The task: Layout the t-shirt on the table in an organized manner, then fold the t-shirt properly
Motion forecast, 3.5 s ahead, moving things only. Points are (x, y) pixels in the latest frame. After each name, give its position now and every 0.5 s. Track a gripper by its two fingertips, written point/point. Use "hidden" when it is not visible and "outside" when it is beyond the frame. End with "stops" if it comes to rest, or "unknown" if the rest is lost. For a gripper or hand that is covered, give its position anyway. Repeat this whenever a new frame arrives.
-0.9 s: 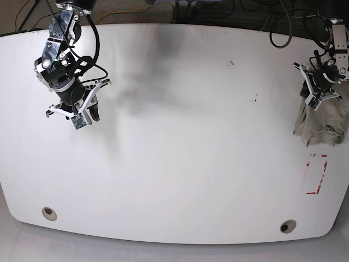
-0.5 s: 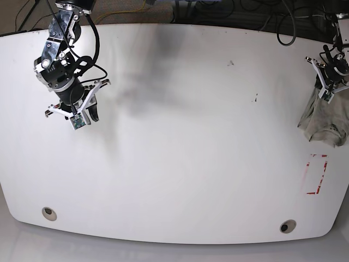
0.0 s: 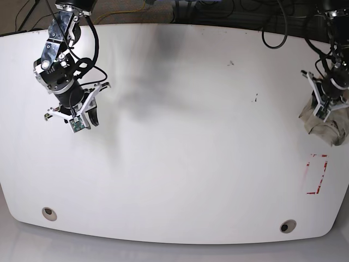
robot's left gripper: (312, 113)/(312, 113) (277, 143)/(277, 143) (253, 104)/(253, 104) (251, 42)/(250, 41) outside outside outside outside
robot's right gripper: (96, 127)/(90, 130) (103, 130)/(97, 133) (101, 90)/(95, 92) (109, 41)/(104, 42) (109, 1)/(107, 1) outside outside outside

